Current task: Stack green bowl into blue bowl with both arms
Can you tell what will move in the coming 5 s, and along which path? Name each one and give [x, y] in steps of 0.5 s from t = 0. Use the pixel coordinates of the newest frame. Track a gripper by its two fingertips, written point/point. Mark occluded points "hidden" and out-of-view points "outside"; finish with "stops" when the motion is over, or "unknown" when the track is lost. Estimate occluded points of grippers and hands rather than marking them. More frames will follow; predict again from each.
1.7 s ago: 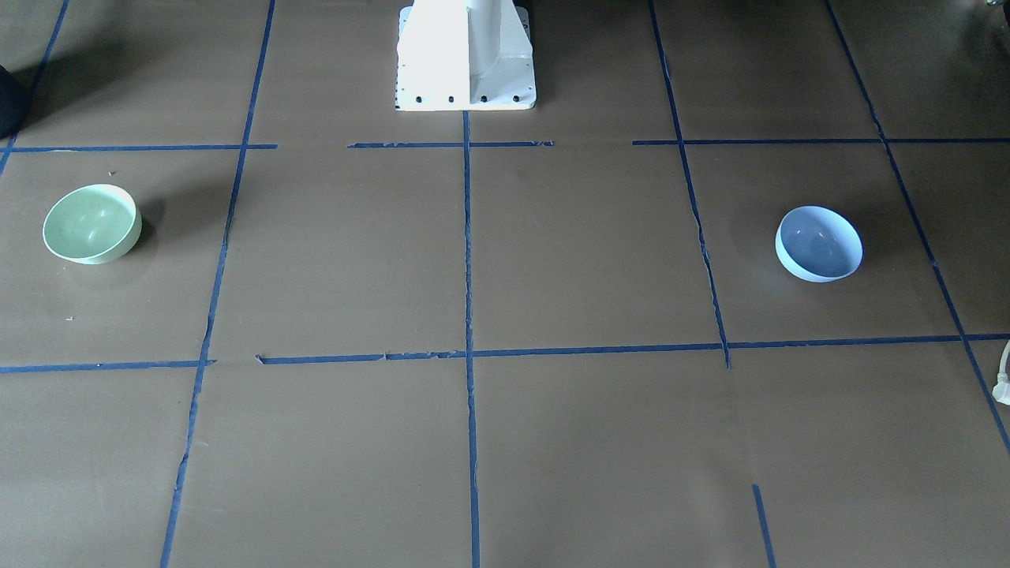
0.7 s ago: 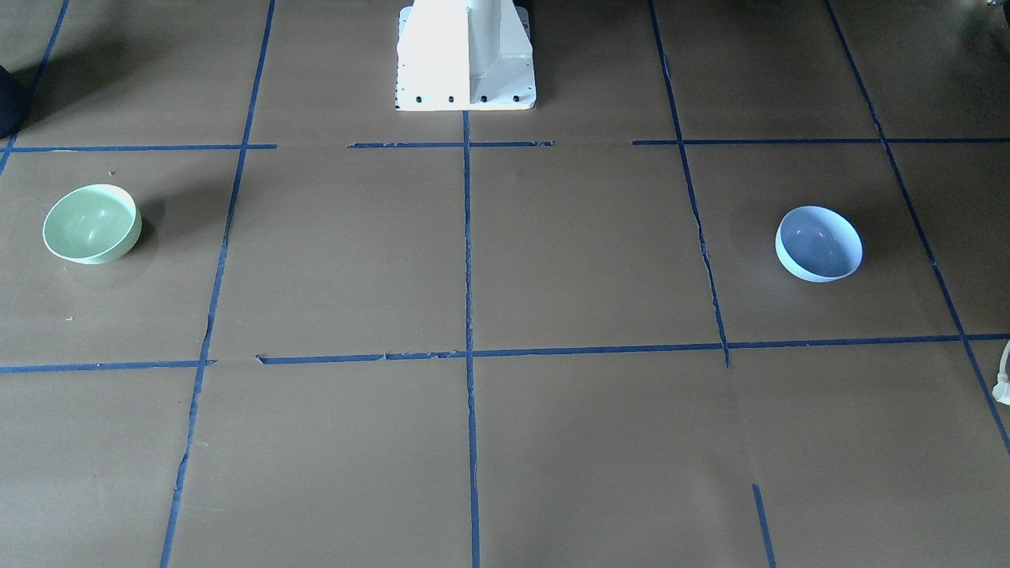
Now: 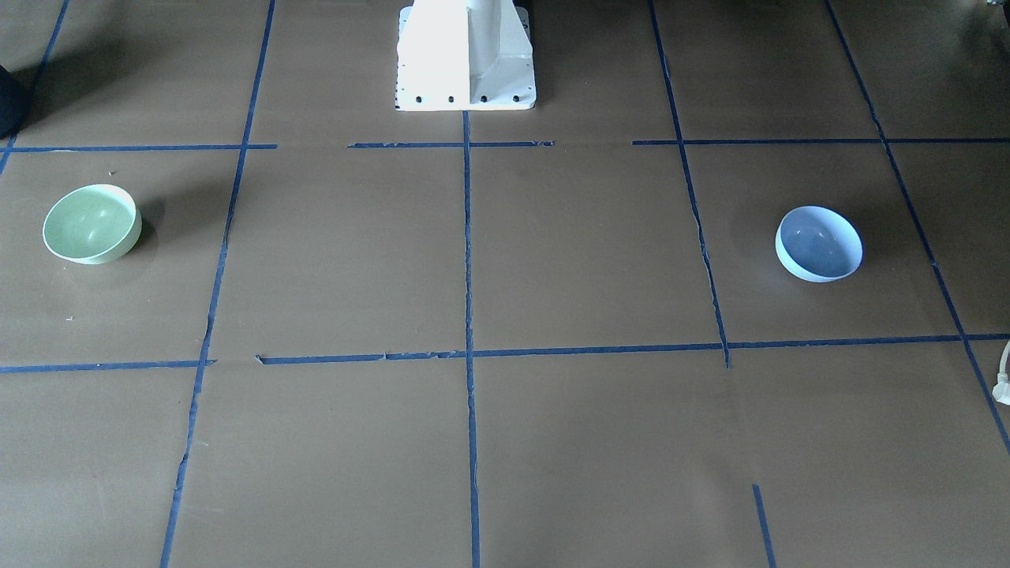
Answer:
blue bowl: [819, 245] [819, 245] [819, 245] [819, 245] [819, 245] [804, 245] [688, 245] [535, 244] [508, 242] [481, 241] [462, 240]
robot's left gripper: outside outside outside/[976, 208] [942, 240]/[894, 235] [862, 237]/[820, 234] [840, 241]/[814, 240] [744, 254]/[742, 253] [524, 238]/[522, 238] [495, 232]/[492, 232] stops

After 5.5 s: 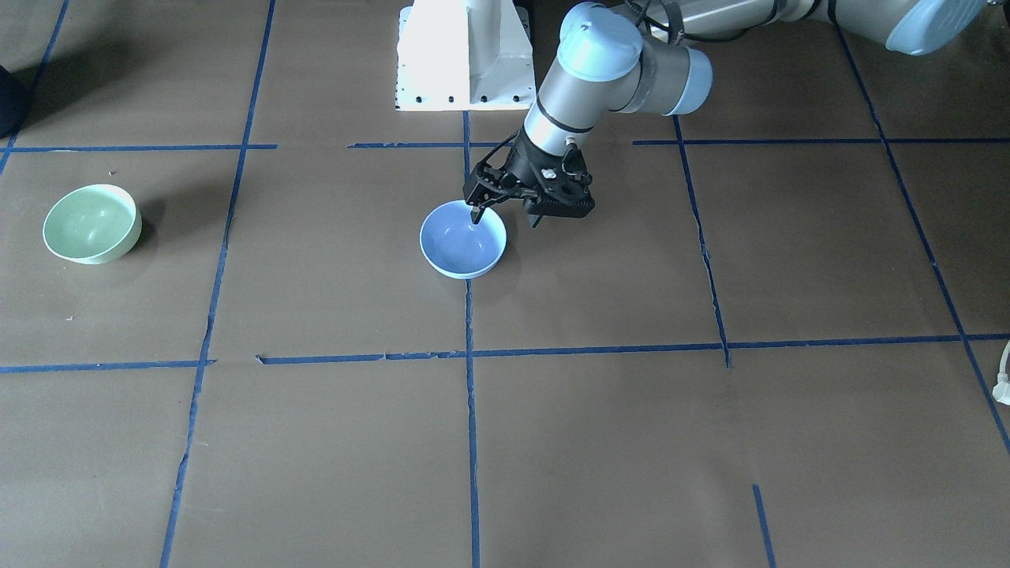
green bowl: [92, 224] [92, 224] [92, 224] [151, 222] [228, 220] [300, 219] [370, 219] [440, 219] [472, 222] [468, 227] [462, 230]
robot's left gripper: [527, 222]/[478, 218] [549, 211]/[494, 203] [550, 211]/[496, 204] [551, 210]/[496, 203] [557, 197]/[501, 187] [572, 185]/[517, 172] stops
robot's right gripper: outside [28, 219]/outside [82, 219]/[34, 227] [77, 229]/[66, 230] [156, 237]/[154, 237] [352, 224]/[350, 225] [439, 211]/[436, 211] [444, 218]/[441, 218] [441, 225]/[439, 225] [439, 230]/[435, 230] [455, 227]/[412, 224]

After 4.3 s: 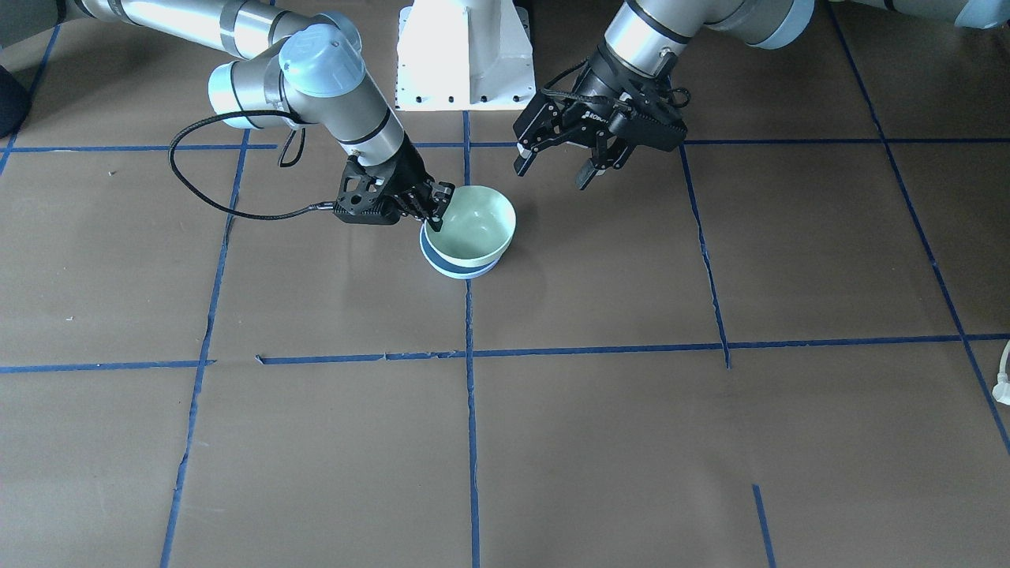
robot's left gripper: [575, 185]/[519, 172] [576, 184]/[521, 171] [583, 186]/[529, 175] [668, 213]/[614, 203] [858, 234]/[796, 218] outside/[988, 187] outside outside outside outside outside
robot's right gripper: [440, 228]/[437, 228] [451, 230]/[424, 228] [427, 224]/[378, 221] [237, 248]/[186, 246] [18, 256]/outside outside outside outside stops

